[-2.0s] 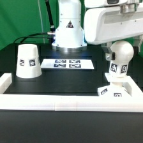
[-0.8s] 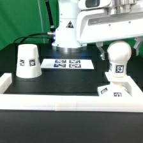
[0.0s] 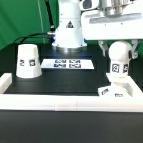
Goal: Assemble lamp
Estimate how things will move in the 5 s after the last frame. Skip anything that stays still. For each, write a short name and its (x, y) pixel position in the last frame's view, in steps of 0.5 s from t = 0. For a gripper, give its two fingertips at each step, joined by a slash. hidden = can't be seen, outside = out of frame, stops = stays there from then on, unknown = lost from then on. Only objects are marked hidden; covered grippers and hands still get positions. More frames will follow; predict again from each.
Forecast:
white lamp bulb: (120, 58) (126, 57) (124, 58) (112, 59) (111, 60) (115, 61) (116, 61) (116, 61) (117, 61) (118, 60) (119, 60)
white lamp base: (116, 89) (117, 87) (116, 87) (111, 88) (109, 89) (111, 90) (112, 90) (112, 90) (113, 90) (114, 89) (115, 89)
gripper: (110, 56)/(131, 57) (122, 54)/(132, 56) (127, 53)/(130, 57) (119, 54)/(135, 56) (115, 56)/(138, 55) (108, 57)/(136, 54) (104, 58)/(132, 54) (109, 58)/(131, 53) (112, 59)/(125, 57) (113, 59)/(124, 57) (112, 58)/(129, 56)

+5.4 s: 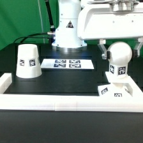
white lamp bulb: (119, 60) (119, 60) (119, 59) (119, 59) (122, 58) (123, 58) (123, 58) (118, 59) stops
gripper: (110, 58)/(133, 56) (111, 58)/(136, 56) (112, 59)/(134, 57) (109, 59)/(138, 56) (113, 57)/(142, 54) (113, 57)/(142, 55) (113, 56)/(141, 54) (109, 57)/(132, 55) (108, 57)/(131, 55) (108, 57)/(131, 56) (110, 57)/(130, 56)

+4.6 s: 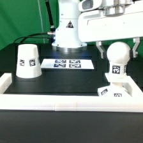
gripper: (109, 57)/(131, 56) (110, 57)/(129, 56) (116, 56)/(126, 57) (119, 57)/(122, 59) (115, 57)/(129, 59) (111, 59)/(133, 58) (109, 58)/(138, 56) (109, 59)/(136, 56) (108, 60)/(129, 57) (108, 59)/(129, 57) (105, 59)/(129, 58)

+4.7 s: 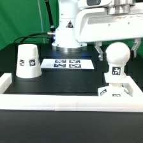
white lamp bulb: (118, 60) (116, 60) (115, 59) stops
white lamp base: (115, 89) (114, 89) (112, 88) stops
gripper: (106, 59)/(130, 57) (105, 58)/(129, 58) (104, 56)/(130, 56) (94, 40)/(124, 38) (94, 38)/(123, 36) (63, 38)/(90, 36) (48, 40)/(73, 37) (43, 39)/(65, 38) (38, 38)/(59, 37) (32, 41)/(52, 41) (27, 42)/(47, 42)

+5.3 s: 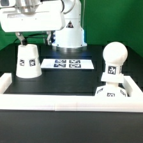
white lamp shade: (29, 61) (29, 62) (29, 62) (29, 62) (35, 55) (42, 47) (50, 38) (68, 22) (86, 19) (104, 16) (117, 31)
gripper: (26, 45)/(46, 45) (27, 51)/(46, 52) (29, 52)/(45, 52) (36, 52)/(38, 52) (37, 51)/(38, 51) (55, 26)/(57, 26) (57, 25)/(58, 25) (87, 3)/(89, 3) (100, 2)/(101, 2) outside (130, 12)/(132, 12)

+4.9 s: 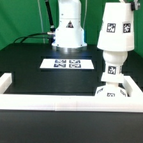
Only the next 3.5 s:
white lamp base: (112, 88) (112, 88) (111, 89) (111, 89) (107, 88) (103, 87) stops
white lamp shade: (117, 28) (115, 43) (113, 54) (113, 62) (109, 63) (105, 62) stops
gripper: (131, 9)/(133, 9) (129, 27)/(131, 27) (127, 40)/(128, 40) (127, 42)/(129, 42) (116, 41)/(142, 40) (113, 37)/(142, 36) (108, 12)/(134, 9) (109, 14)/(135, 12)

